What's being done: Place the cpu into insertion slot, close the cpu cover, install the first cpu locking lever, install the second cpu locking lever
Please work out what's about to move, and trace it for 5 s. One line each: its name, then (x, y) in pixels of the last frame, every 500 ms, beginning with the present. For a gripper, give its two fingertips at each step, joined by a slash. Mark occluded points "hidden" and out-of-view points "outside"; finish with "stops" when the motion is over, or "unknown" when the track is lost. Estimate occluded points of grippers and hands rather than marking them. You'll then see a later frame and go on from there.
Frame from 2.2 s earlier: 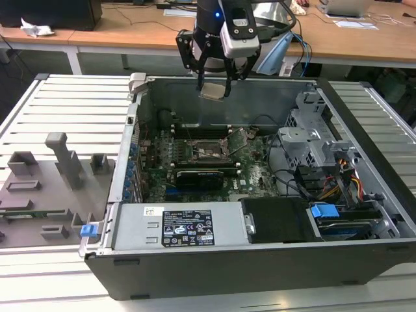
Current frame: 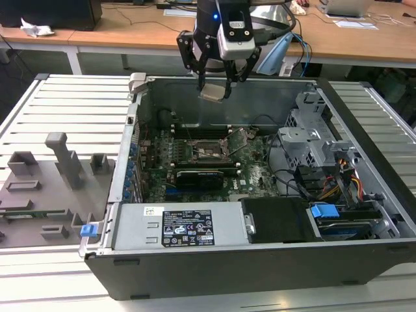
gripper: (225, 97)/(203, 92) (225, 98)/(203, 93) (225, 99)/(203, 94) (225, 100)/(203, 94) (225, 101)/(203, 95) (225, 102)/(204, 95) (225, 103)/(204, 96) stops

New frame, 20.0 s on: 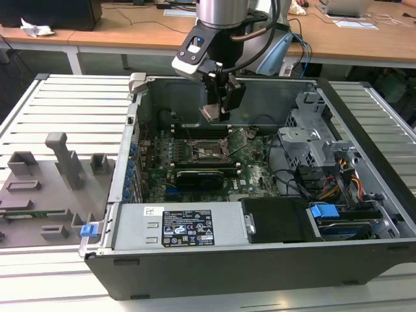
gripper: (223, 121)/(213, 108) (222, 121)/(213, 108) (222, 122)/(213, 108) (222, 122)/(214, 109) (222, 123)/(215, 109) (221, 124)/(215, 110) (221, 124)/(216, 110) (220, 125)/(216, 111) (219, 125)/(216, 111) (218, 125)/(214, 111) (215, 125)/(212, 111)

